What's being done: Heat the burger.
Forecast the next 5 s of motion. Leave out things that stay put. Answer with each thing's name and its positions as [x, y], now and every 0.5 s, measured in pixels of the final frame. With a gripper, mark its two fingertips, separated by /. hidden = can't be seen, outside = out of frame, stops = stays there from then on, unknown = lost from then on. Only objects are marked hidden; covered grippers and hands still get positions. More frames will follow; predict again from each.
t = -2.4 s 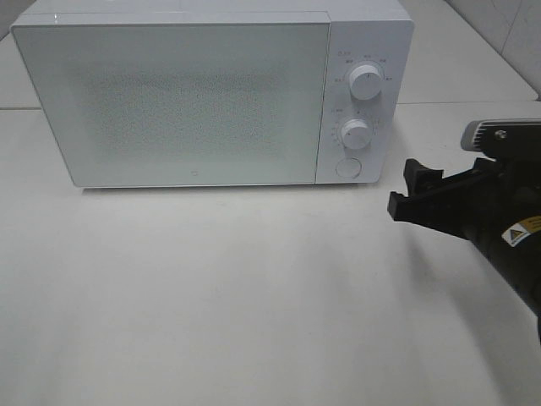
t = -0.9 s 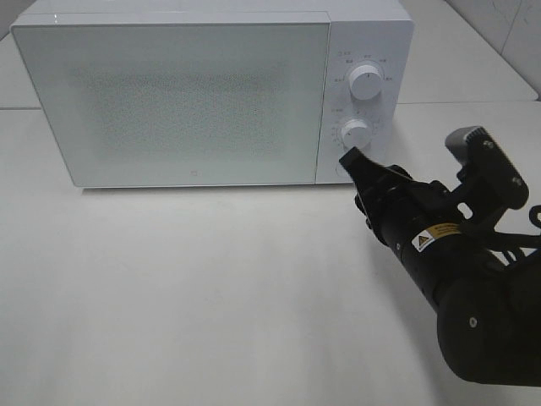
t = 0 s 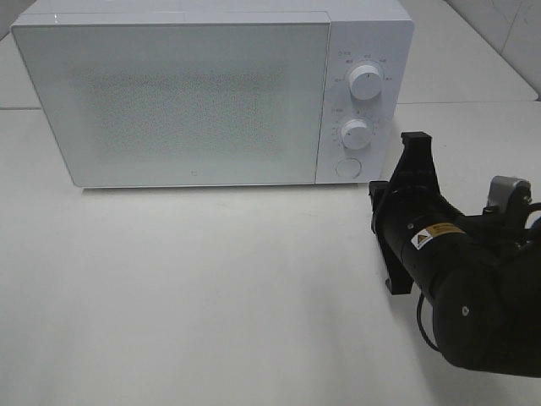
white microwave door: [179, 104] [179, 104] [179, 104] [179, 104] [179, 104] [162, 126] [141, 154] [126, 173] stops
right gripper: [374, 195]/[375, 185] [352, 179]/[353, 171] [343, 175]/[344, 168] [342, 174]/[343, 166] [342, 173]/[343, 165] [342, 173]/[343, 165] [342, 173]/[343, 165] [342, 172]/[343, 163] [346, 176]/[347, 168] [337, 186]/[340, 178] [338, 206]/[342, 200]

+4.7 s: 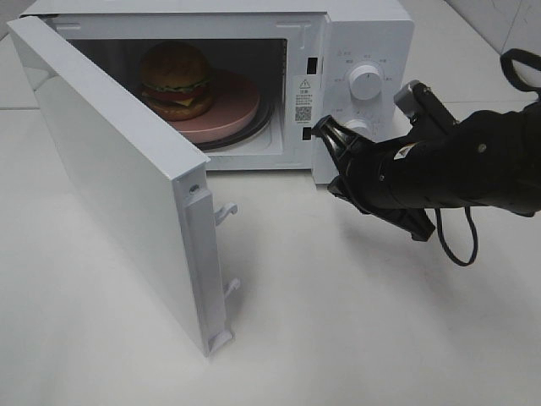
right gripper: [330, 189]/[334, 183] [342, 217]/[347, 211] [354, 236]/[360, 231] [366, 225]/[368, 219] [370, 226]/[368, 213] [350, 219]/[362, 205] [298, 198]/[314, 185] [262, 181]/[273, 168] [239, 169]/[247, 156] [226, 167]/[229, 145] [214, 155]/[214, 136]

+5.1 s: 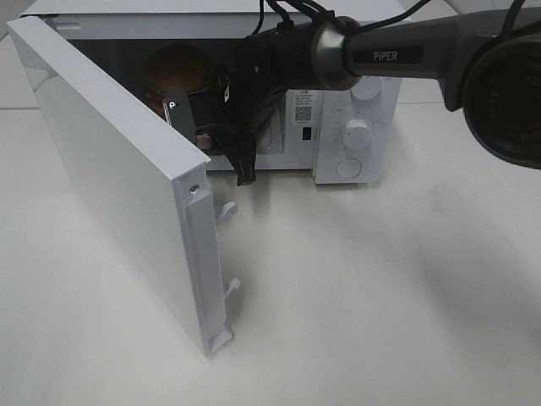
pink plate: [200, 109] [205, 113] [207, 125] [205, 122] [225, 132] [275, 159] [342, 184] [427, 201] [495, 222] [537, 211] [539, 166]
burger: [180, 84] [188, 87] [186, 98] [184, 95] [205, 103] [253, 123] [314, 139] [389, 146] [460, 160] [505, 151] [539, 110]
right gripper: [211, 152]/[211, 134] [215, 155]/[214, 139] [231, 164]/[231, 150] [241, 159]/[243, 147] [275, 166]/[276, 156] [337, 204]/[332, 190] [410, 248]/[398, 229] [492, 281]/[482, 260] [539, 310]/[539, 288] outside outside

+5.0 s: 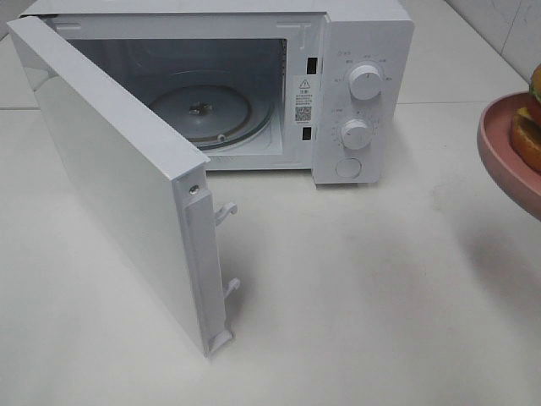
pink plate: [539, 166] hidden hidden hidden hidden hidden hidden hidden [539, 299] stops
right gripper: outside outside [539, 275]/[539, 256] [539, 283]/[539, 265] [539, 292]/[539, 273] [539, 298]/[539, 281] [535, 315]/[539, 297] [528, 334]/[536, 315] [521, 346]/[534, 325] [512, 345]/[533, 321] [497, 330]/[520, 310]

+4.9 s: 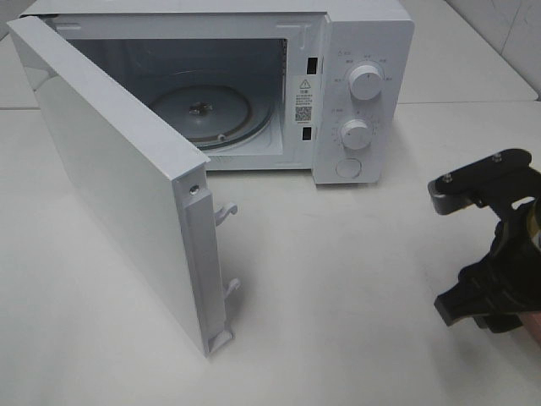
right gripper: [490, 329]/[517, 309] [522, 335]/[532, 314] [539, 338]/[539, 317] outside outside outside outside outside outside outside outside

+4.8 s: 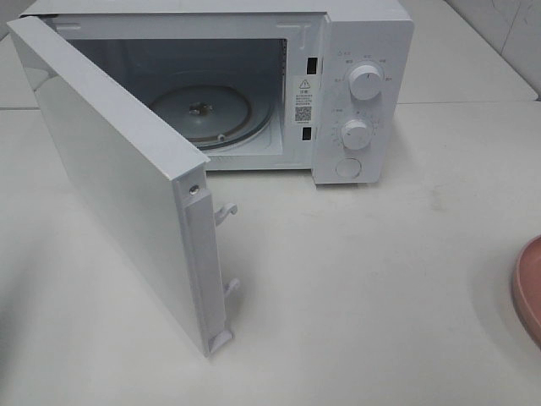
white microwave door: [123, 176] [123, 176] [123, 176] [127, 172] [157, 141] [178, 116] [179, 106] stops
left gripper: outside outside outside [92, 138]/[89, 128] [160, 116]/[156, 107] [218, 94]/[214, 85] [253, 77]/[249, 69] [275, 92]/[270, 84] [282, 151]/[275, 142] [258, 223]/[246, 208] [91, 157]/[79, 148]

